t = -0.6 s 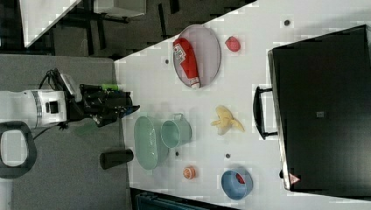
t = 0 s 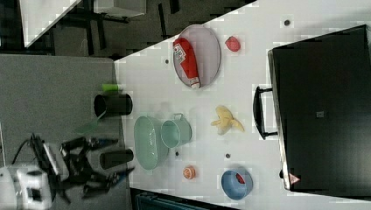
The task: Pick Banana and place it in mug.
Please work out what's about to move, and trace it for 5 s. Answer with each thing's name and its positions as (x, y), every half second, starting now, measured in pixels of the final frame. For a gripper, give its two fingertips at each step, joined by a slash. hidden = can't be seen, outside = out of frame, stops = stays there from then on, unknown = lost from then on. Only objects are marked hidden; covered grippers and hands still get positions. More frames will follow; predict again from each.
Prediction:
yellow peeled toy banana: (226, 120) (226, 120) (226, 120) (226, 119) (227, 117) (210, 119) (189, 121) (167, 125) (141, 133) (149, 134) (163, 134)
black robot gripper: (118, 141)/(134, 169) (164, 130)/(180, 149) (201, 121)/(216, 134) (212, 121)/(224, 131) (223, 121)/(231, 128) (207, 124)/(215, 130) (187, 128)/(194, 134) (165, 133)/(172, 138) (140, 140)/(146, 146) (145, 139)/(152, 148) (156, 136)/(163, 148)

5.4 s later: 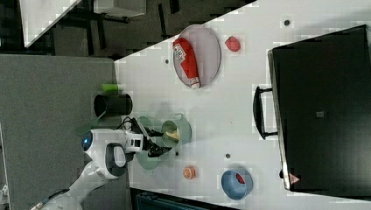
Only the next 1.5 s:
black robot gripper: (163, 134)/(172, 149) (147, 125)/(155, 145) (130, 116)/(139, 142) (115, 108)/(125, 140)

